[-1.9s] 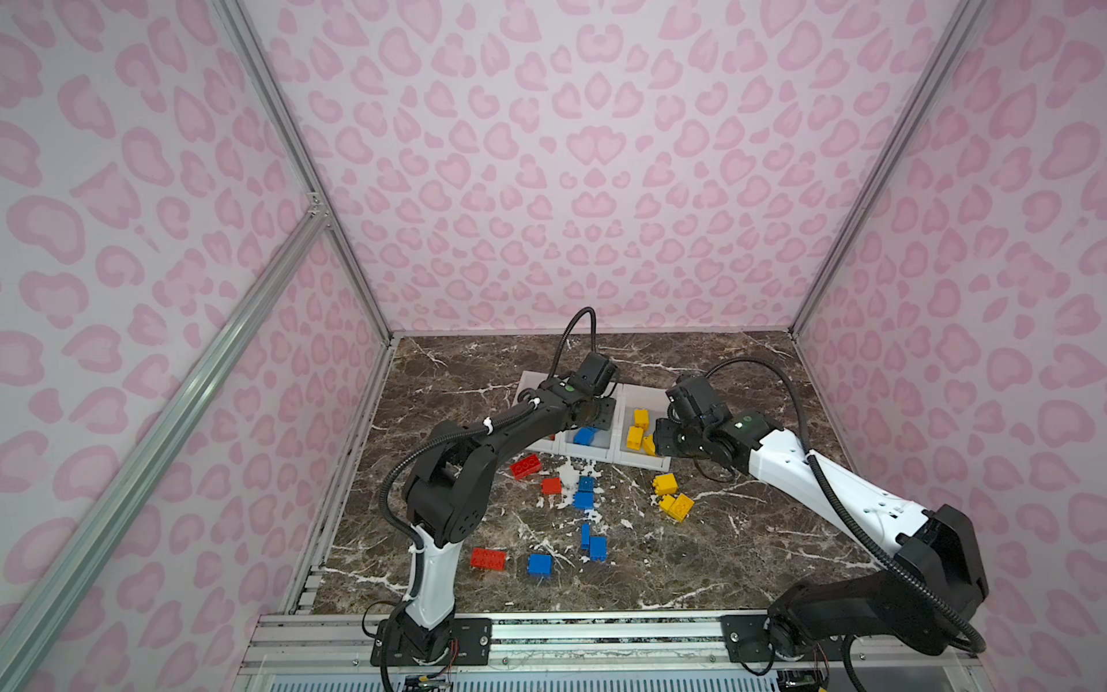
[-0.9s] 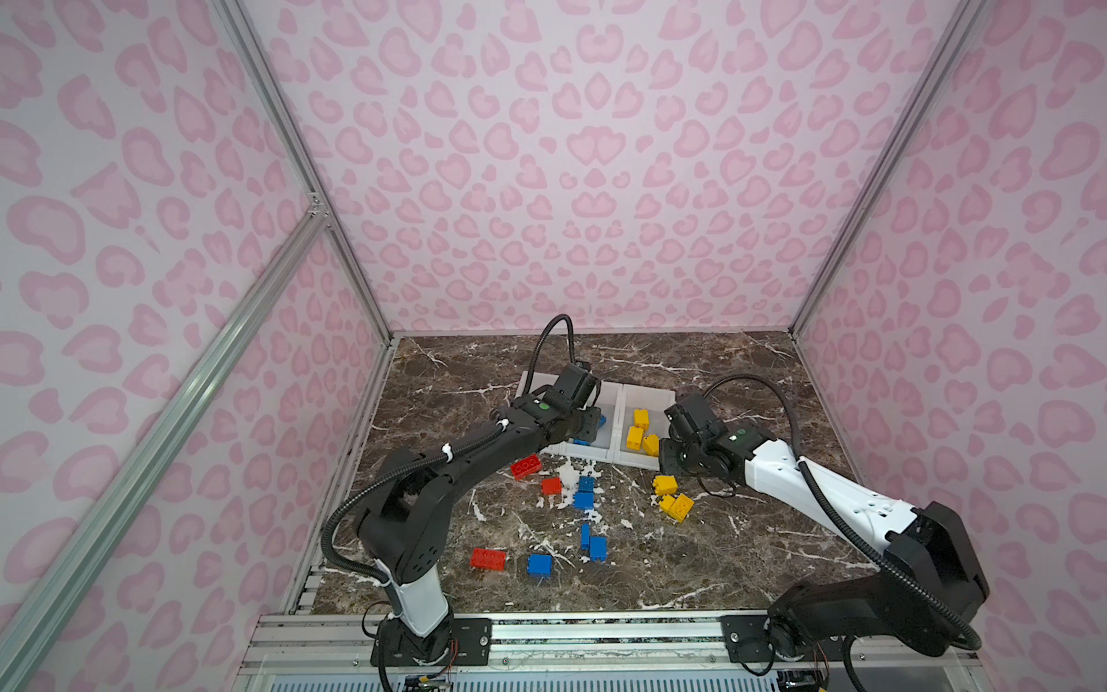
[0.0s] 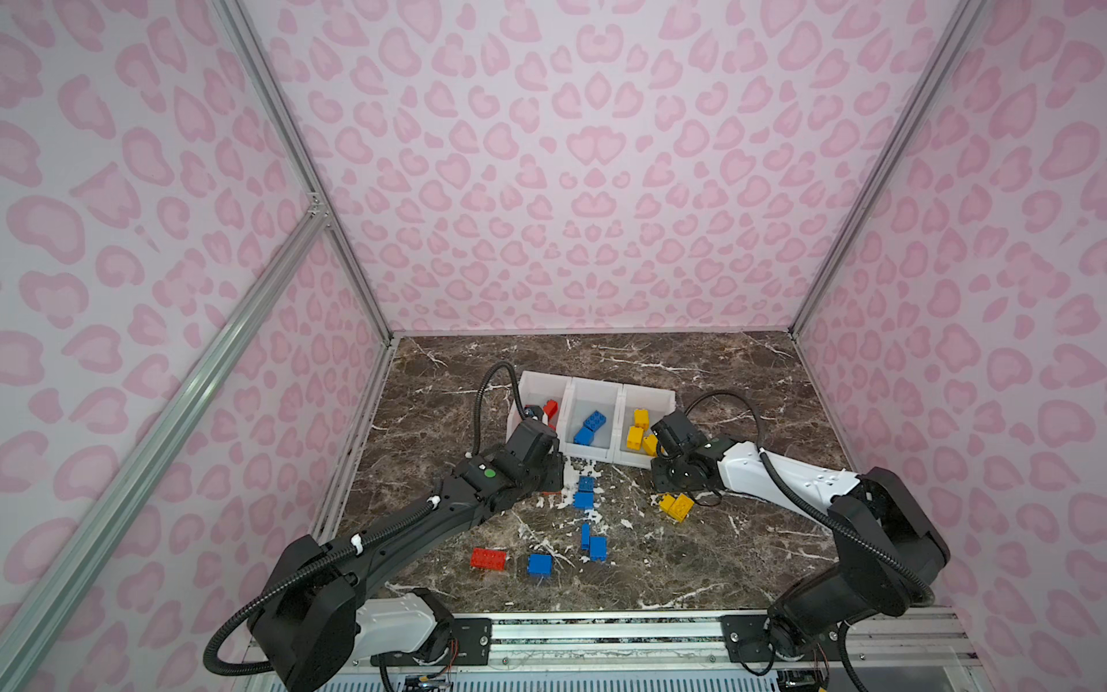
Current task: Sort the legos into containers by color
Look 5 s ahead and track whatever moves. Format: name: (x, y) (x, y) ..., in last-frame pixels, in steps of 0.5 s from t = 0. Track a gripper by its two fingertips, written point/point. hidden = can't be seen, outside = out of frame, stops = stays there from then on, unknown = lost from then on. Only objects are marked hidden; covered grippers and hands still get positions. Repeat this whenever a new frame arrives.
narrow blue lego brick: (585, 536) (585, 536) (585, 536) (585, 536) (585, 536) (585, 536) hidden hidden hidden hidden (602, 432)
robot's left gripper: (540, 464)/(563, 465) (541, 466)/(565, 467) (541, 465)/(565, 466) (532, 472)/(556, 472) (537, 478)/(561, 479) (557, 496)/(582, 502) (581, 523)/(602, 530) (578, 533)/(592, 538) (587, 525)/(594, 527) (594, 422)/(601, 424) (595, 413)/(614, 419)
robot's right gripper: (654, 481)/(676, 479) (652, 483)/(668, 481) (641, 436)/(657, 435) (636, 418)/(659, 416) (640, 419)/(667, 417) (645, 425)/(673, 424) (647, 431)/(674, 429) (648, 434)/(674, 434) (651, 433)/(677, 433) (662, 439)/(688, 440) (671, 447)/(698, 448)

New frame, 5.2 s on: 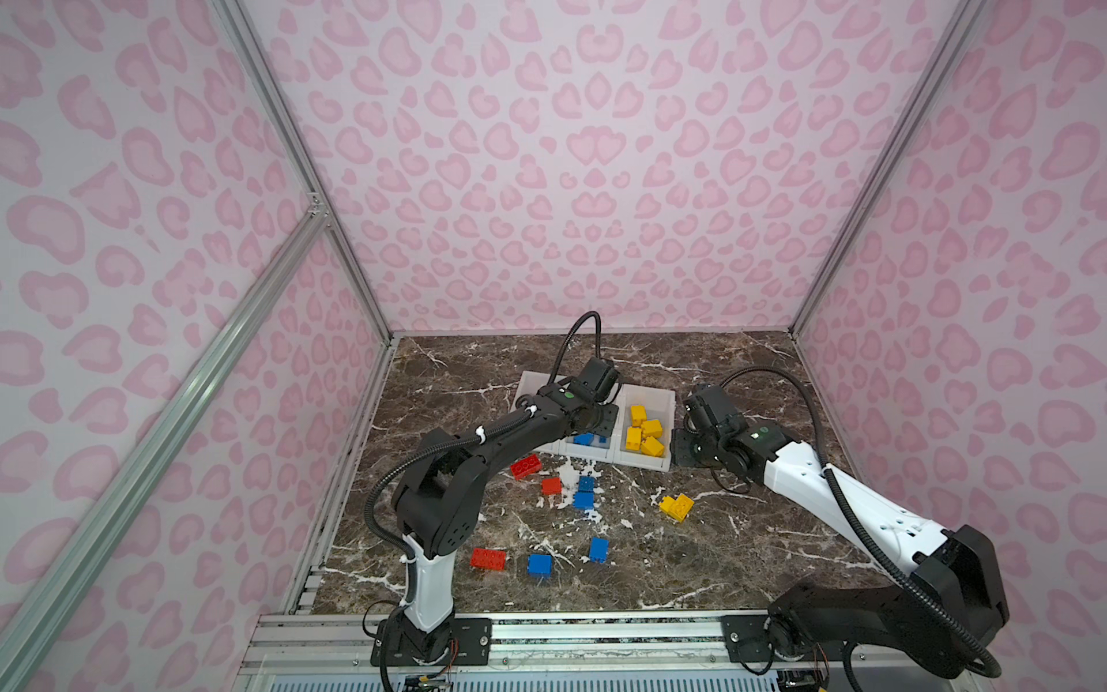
long yellow lego brick: (681, 507) (681, 508) (681, 508) (681, 509) (681, 510) hidden hidden (654, 415) stops
robot's left gripper: (592, 414)/(612, 420) (583, 417)/(603, 422) (564, 440)/(585, 445) (557, 459)/(578, 462) (560, 462)/(581, 465) (557, 460)/(578, 464) (546, 474)/(568, 477) (545, 476)/(567, 479) (549, 485)/(573, 488) (562, 492)/(590, 498) (571, 495)/(598, 502)
robot's right gripper: (671, 448)/(698, 449) (675, 466)/(703, 467) (677, 491)/(705, 496) (673, 502)/(697, 508) (677, 502)/(692, 506) (664, 448)/(678, 450) (644, 400)/(666, 401) (647, 400)/(675, 402) (650, 407)/(679, 408) (656, 417)/(685, 418) (659, 423)/(688, 424)

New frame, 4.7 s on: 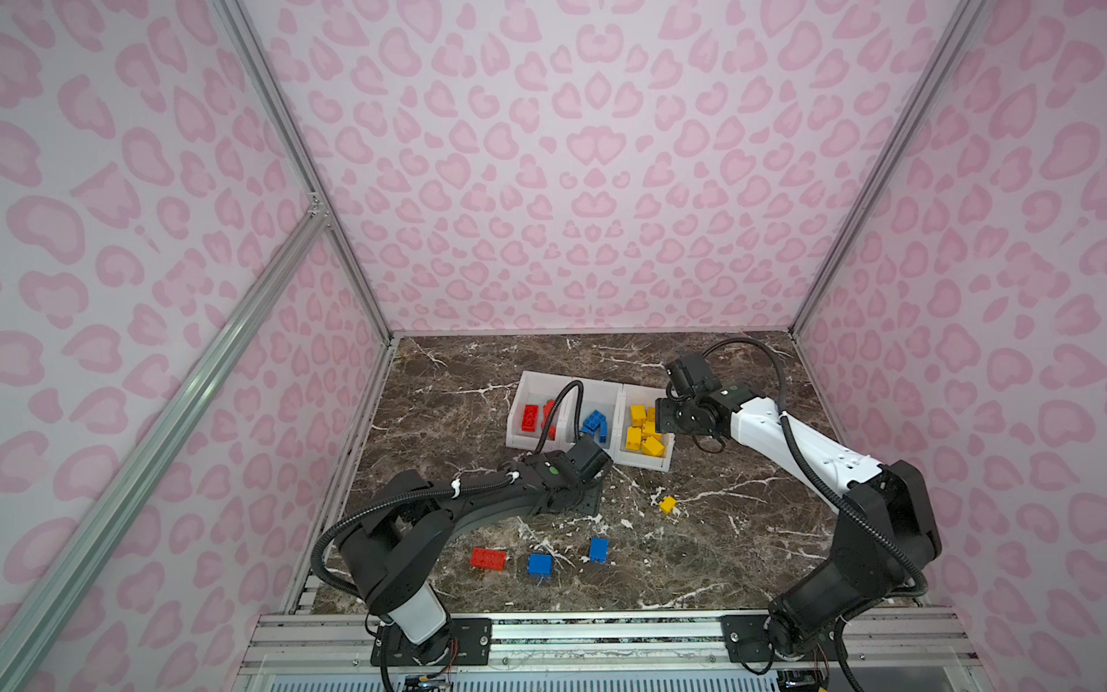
robot's left gripper: (568, 491)/(596, 498) (573, 495)/(596, 501) (581, 488)/(598, 493) (583, 418)/(600, 422) (576, 406)/(599, 411) (567, 403)/(593, 409) (535, 444)/(563, 448) (526, 472)/(554, 472) stops
robot's right gripper: (658, 419)/(686, 421) (659, 424)/(688, 426) (660, 423)/(689, 425) (667, 427)/(696, 429) (671, 433)/(701, 436) (672, 442)/(702, 445) (668, 483)/(697, 482) (655, 500)/(682, 494) (657, 507)/(680, 501) stops

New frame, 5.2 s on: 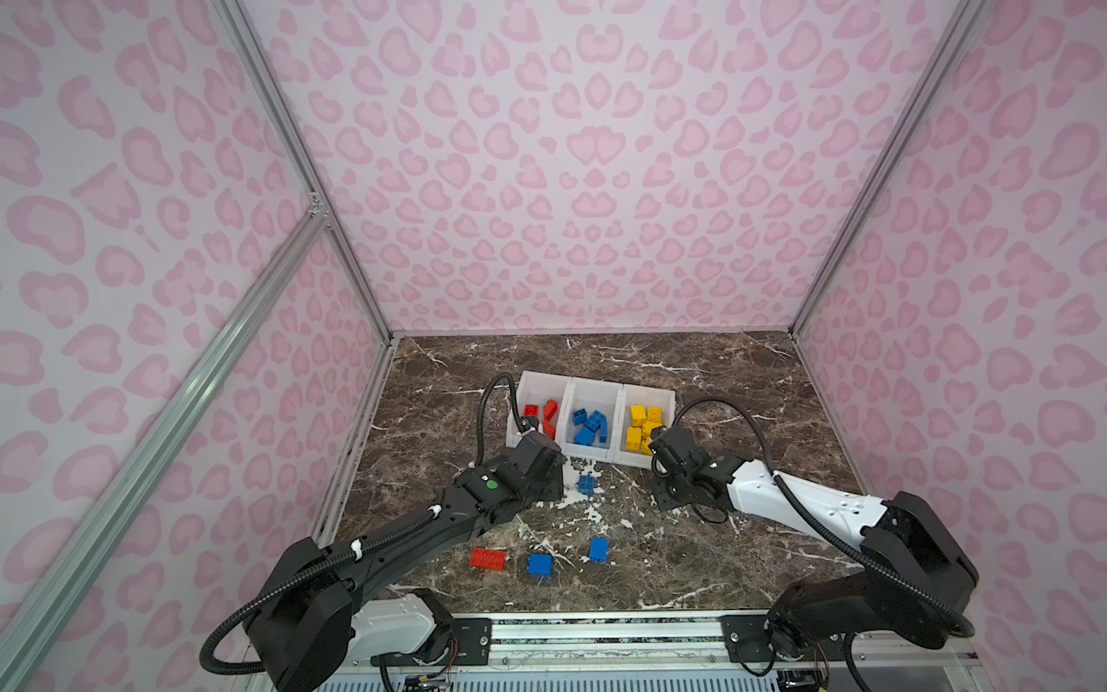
robot's left gripper: (532, 473)/(561, 473) (525, 475)/(554, 474) (517, 486)/(547, 484) (522, 503)/(551, 504) (529, 545)/(560, 550) (530, 562)/(557, 567) (556, 528)/(576, 533) (578, 428)/(597, 433) (572, 417)/(596, 422) (569, 413)/(595, 418) (559, 415)/(586, 419)
robot's right gripper: (657, 493)/(670, 488) (634, 427)/(647, 423) (628, 418)/(653, 413) (633, 424)/(659, 419) (635, 429)/(661, 425) (636, 434)/(662, 430) (639, 430)/(665, 427) (656, 438)/(682, 436) (658, 448)/(685, 447) (653, 448)/(680, 446) (645, 455)/(672, 452)

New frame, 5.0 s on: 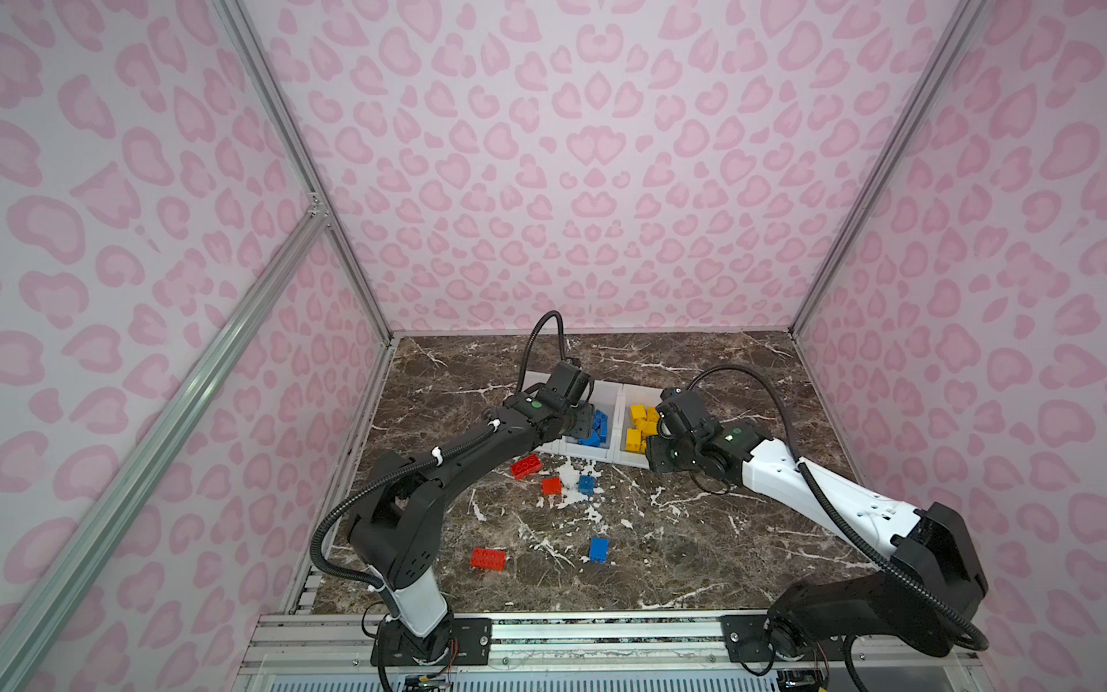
long red lego brick: (524, 465) (524, 465) hidden hidden hidden hidden hidden hidden (541, 405) stops
robot's left gripper: (561, 413)/(588, 418) (521, 441)/(549, 444) (512, 455)/(538, 464) (516, 456)/(539, 468) (526, 463)/(540, 470) (530, 455)/(543, 461) (529, 400)/(543, 404) (519, 392)/(542, 397) (505, 412)/(529, 415) (488, 447)/(513, 446) (487, 466)/(512, 462)
robot's right gripper: (646, 454)/(673, 451) (631, 464)/(658, 460) (628, 468)/(655, 464) (630, 470)/(657, 466) (630, 470)/(656, 467) (630, 470)/(657, 467) (632, 470)/(659, 466) (637, 471)/(665, 468) (633, 475)/(660, 472) (604, 482)/(630, 476) (579, 487)/(605, 481)

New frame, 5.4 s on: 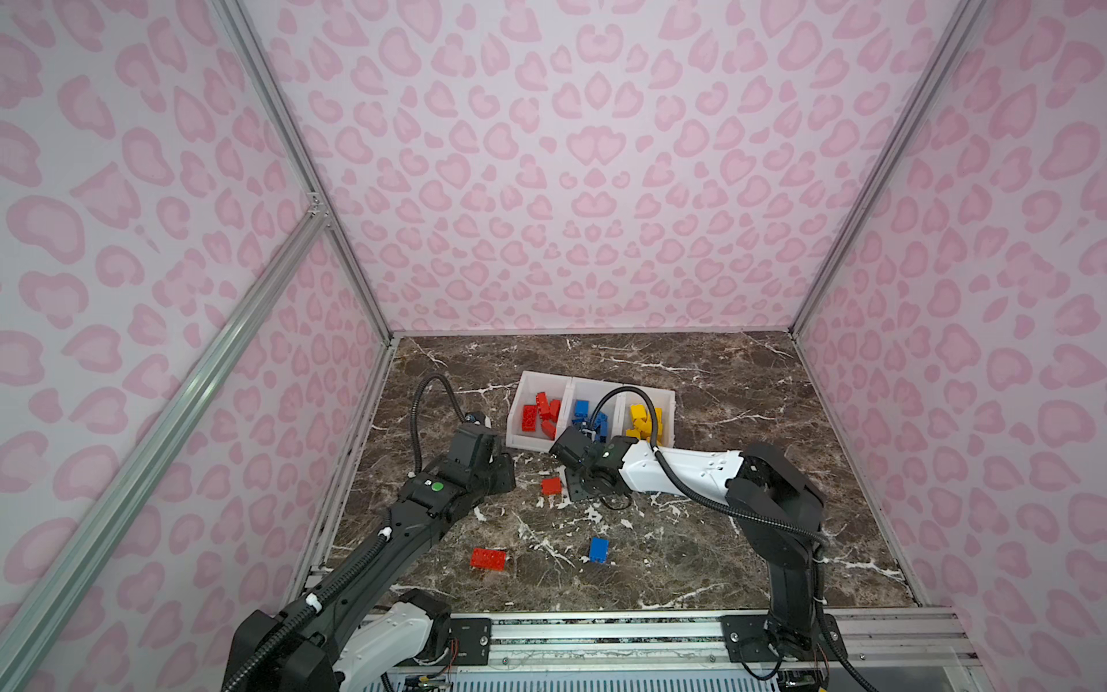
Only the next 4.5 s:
robot's left gripper: (488, 469)/(513, 465) (490, 472)/(515, 468) (490, 472)/(515, 469) (491, 473)/(516, 470) (501, 478)/(526, 476) (504, 484)/(529, 481) (519, 484)/(546, 483) (535, 485)/(564, 485) (541, 488)/(566, 489) (547, 482)/(564, 482)
robot's right gripper: (574, 486)/(598, 482) (582, 487)/(598, 485) (585, 486)/(597, 485) (589, 428)/(602, 427) (585, 403)/(607, 401) (596, 410)/(620, 407) (612, 416)/(636, 414) (630, 429)/(654, 428) (637, 438)/(661, 438) (639, 440)/(663, 440)

